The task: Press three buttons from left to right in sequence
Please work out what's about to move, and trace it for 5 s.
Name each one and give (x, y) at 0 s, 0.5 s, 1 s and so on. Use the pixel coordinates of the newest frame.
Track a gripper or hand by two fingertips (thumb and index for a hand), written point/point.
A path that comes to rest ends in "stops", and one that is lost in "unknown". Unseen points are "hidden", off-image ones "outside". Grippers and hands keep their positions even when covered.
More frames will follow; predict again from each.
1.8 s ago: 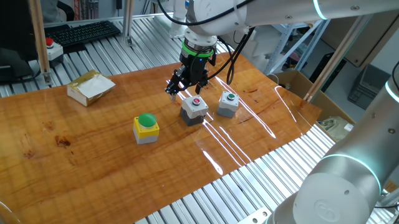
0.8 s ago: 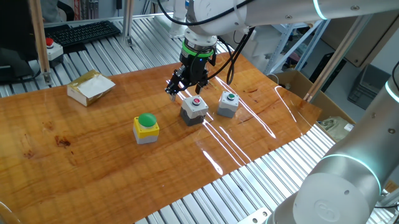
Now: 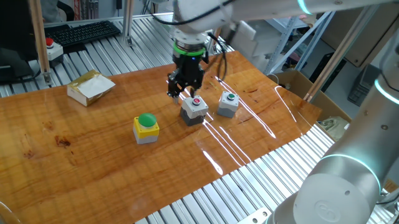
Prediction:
gripper: (175, 103)/(192, 96) (182, 102)/(186, 100) (186, 100)/(186, 100) (192, 100)/(192, 100) (199, 96)/(199, 96) (208, 97)/(208, 97) stops

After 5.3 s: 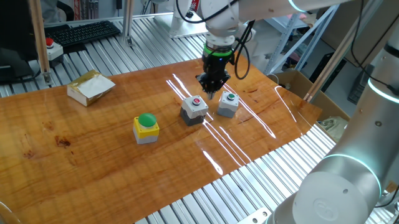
gripper: (209, 98)/(209, 98) (217, 95)/(217, 95) (222, 91)/(222, 91) (222, 91)/(227, 90) (219, 92)/(231, 88) (219, 93)/(231, 89) (220, 94)/(231, 91) (220, 97)/(232, 93) stops

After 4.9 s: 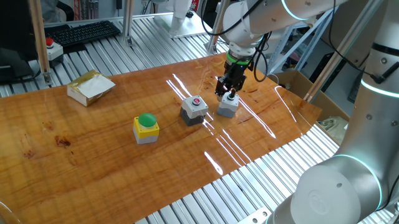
gripper: (220, 100)/(231, 96) (219, 100)/(230, 96) (219, 100)/(231, 96) (218, 99)/(233, 95) (213, 98)/(230, 94) (210, 98)/(227, 94) (204, 98)/(222, 95) (200, 99)/(218, 96) (198, 99)/(216, 96) stops

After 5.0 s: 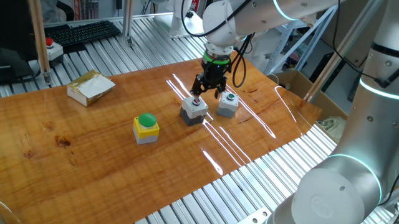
gripper: (197, 100)/(215, 97) (197, 101)/(215, 98) (197, 100)/(215, 98) (198, 100)/(216, 97) (196, 101)/(211, 99) (189, 105)/(204, 103) (186, 107)/(195, 106) (186, 109)/(186, 109) stops

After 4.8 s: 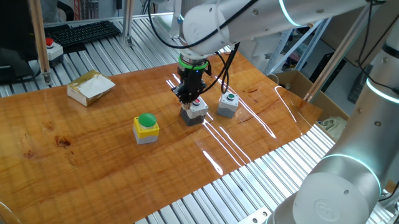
human hand: outside outside outside outside outside outside outside outside outside (76, 14)/(84, 12) (86, 17)/(95, 16)
gripper: (187, 108)/(187, 108) (182, 109)/(182, 109) (167, 113)/(167, 113) (155, 118)/(155, 118) (153, 120)/(153, 120) (151, 121)/(151, 121) (149, 121)/(149, 121) (148, 121)/(148, 121) (150, 118)/(150, 118) (155, 110)/(155, 110) (167, 104)/(167, 104)

